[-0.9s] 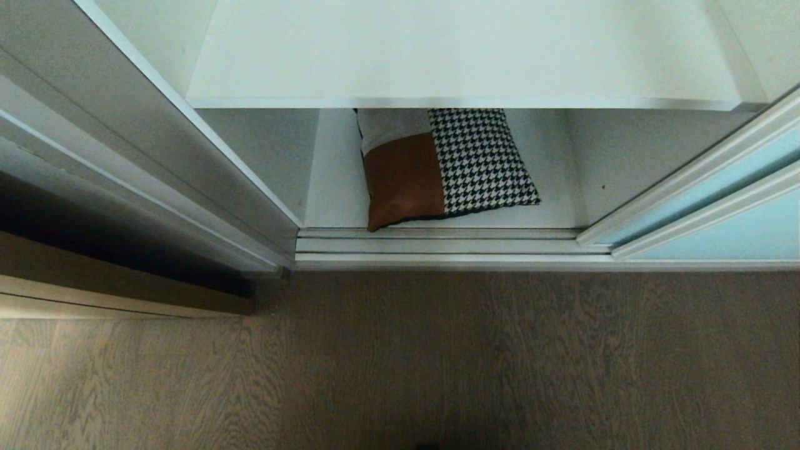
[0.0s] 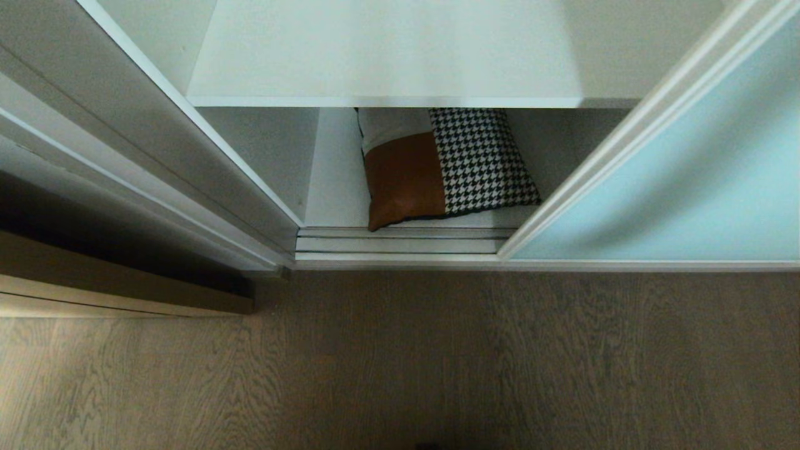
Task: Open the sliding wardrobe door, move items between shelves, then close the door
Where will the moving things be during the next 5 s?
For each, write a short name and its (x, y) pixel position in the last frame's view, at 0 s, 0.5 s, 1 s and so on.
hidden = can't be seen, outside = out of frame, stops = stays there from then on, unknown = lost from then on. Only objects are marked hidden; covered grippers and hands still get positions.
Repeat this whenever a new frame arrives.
light blue sliding wardrobe door: (700, 157) (629, 135) (554, 124) (513, 121) (479, 119) (472, 117) (490, 117) (486, 117) (476, 117) (459, 117) (448, 116)

